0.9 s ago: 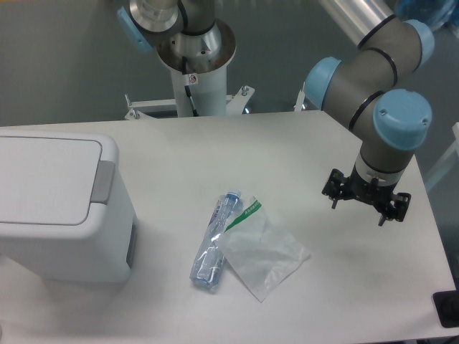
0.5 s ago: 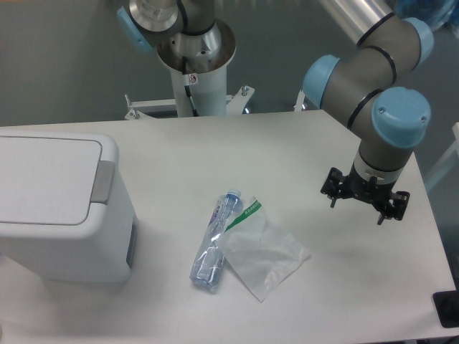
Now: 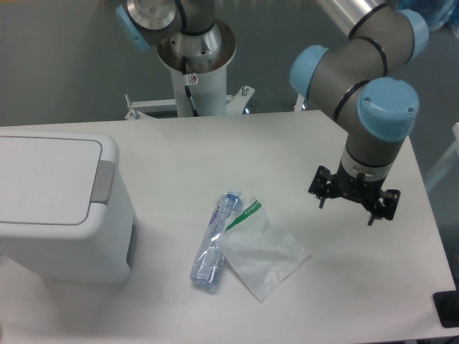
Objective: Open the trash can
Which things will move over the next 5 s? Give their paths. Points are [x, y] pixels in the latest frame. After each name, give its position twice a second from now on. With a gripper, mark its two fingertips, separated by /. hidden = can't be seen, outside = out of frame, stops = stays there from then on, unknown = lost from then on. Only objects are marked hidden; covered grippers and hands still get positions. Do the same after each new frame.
gripper: [370, 220]/[325, 205] [330, 223]/[280, 210] [265, 228]/[213, 219] [215, 218]/[161, 209] [178, 193]/[124, 181] [168, 196]/[115, 184] [165, 198]/[113, 187] [166, 200]/[114, 189] [167, 198]/[114, 186] [264, 214]/[207, 209] [340, 230]/[289, 222]

